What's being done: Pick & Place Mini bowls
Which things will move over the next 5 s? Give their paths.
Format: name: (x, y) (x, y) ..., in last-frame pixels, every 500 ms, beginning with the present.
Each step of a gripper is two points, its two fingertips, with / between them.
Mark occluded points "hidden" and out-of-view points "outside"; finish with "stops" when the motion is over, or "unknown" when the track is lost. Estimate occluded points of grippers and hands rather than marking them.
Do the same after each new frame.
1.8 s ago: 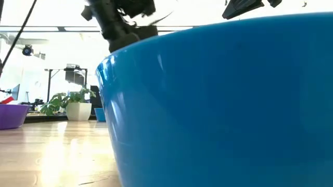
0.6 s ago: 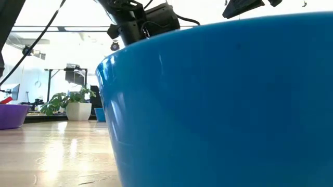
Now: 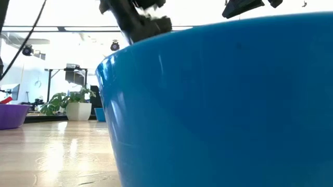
robot's left gripper: (161, 74)/(161, 74) (125, 45)/(125, 44) (103, 45)/(103, 44) stops
robot's right gripper: (222, 26)/(225, 27) (210, 29)/(212, 30) (198, 45)/(201, 47) (188, 56)/(195, 59) (179, 90)/(186, 92) (179, 108)/(186, 110) (180, 118)/(187, 119) (184, 131)/(185, 131) (180, 86)/(180, 86) (193, 55)/(193, 55) (207, 53)/(207, 53)

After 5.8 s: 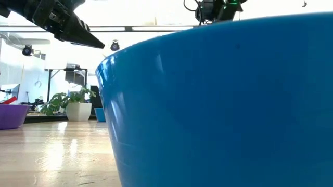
robot's left gripper: (103, 44)/(102, 43) (103, 44)/(102, 43) (103, 44)/(102, 43) (103, 44)/(102, 43) (103, 44)/(102, 43) (101, 48)/(100, 47) (70, 70)/(69, 68) (20, 87)/(21, 86) (17, 98)/(18, 97) (15, 107)/(16, 106) (21, 102)/(22, 101)
robot's right gripper: (206, 72)/(206, 72) (209, 74)/(209, 74) (210, 74)/(211, 74) (211, 74)/(212, 73) (210, 70)/(211, 70) (203, 52)/(203, 52) (200, 33)/(199, 34) (201, 30)/(200, 31) stops

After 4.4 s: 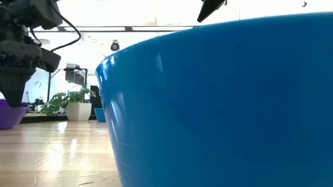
purple mini bowl: (3, 114) (5, 116) (8, 116) (15, 116) (37, 111) (74, 97) hidden hidden hidden hidden hidden
robot's left gripper: (16, 105)/(16, 104) (21, 102)/(21, 101) (26, 100)/(26, 99) (23, 110)/(24, 109) (33, 113)/(33, 113) (78, 88)/(78, 88) (134, 87)/(134, 87) (152, 111)/(152, 111) (152, 114)/(151, 114) (160, 94)/(159, 95) (148, 40)/(147, 39)
robot's right gripper: (199, 29)/(198, 30) (199, 29)/(198, 30) (198, 29)/(197, 30) (198, 28)/(197, 29) (196, 27)/(196, 29) (197, 28)/(196, 29) (201, 18)/(200, 19) (203, 14)/(202, 15) (203, 14)/(202, 15) (203, 14)/(202, 15) (203, 17)/(202, 18)

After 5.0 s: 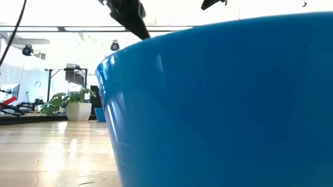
robot's left gripper: (148, 40)/(147, 39) (120, 24)/(120, 23) (113, 32)/(112, 31) (112, 36)/(111, 35) stops
robot's right gripper: (203, 17)/(202, 18) (187, 26)/(187, 28) (185, 48)/(186, 51) (184, 71)/(186, 74) (179, 100)/(182, 101) (177, 107)/(180, 107) (177, 109)/(180, 110) (176, 128)/(178, 128) (175, 116)/(175, 116) (176, 93)/(176, 93) (180, 79)/(180, 79)

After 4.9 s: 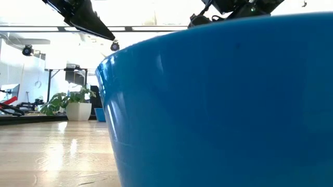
purple mini bowl: hidden hidden (181, 30) (201, 26) (227, 26) (246, 32) hidden hidden hidden hidden hidden
robot's right gripper: (180, 81)/(180, 81) (180, 77)/(180, 77) (186, 55)/(186, 55) (215, 31)/(215, 31) (237, 29)/(237, 29) (262, 34)/(262, 34) (275, 39)/(275, 39) (279, 47)/(279, 47) (278, 50)/(278, 50) stops

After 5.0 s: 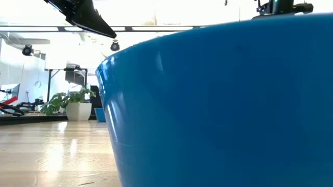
robot's left gripper: (115, 34)/(114, 32) (115, 34)/(114, 32) (115, 34)/(114, 32) (102, 48)/(100, 47) (60, 54)/(53, 53) outside outside outside outside outside outside
robot's right gripper: (277, 50)/(279, 49) (276, 50)/(280, 49) (277, 50)/(279, 49) (274, 45)/(274, 45) (263, 38)/(263, 38) (254, 33)/(254, 33) (251, 32)/(251, 32) stops

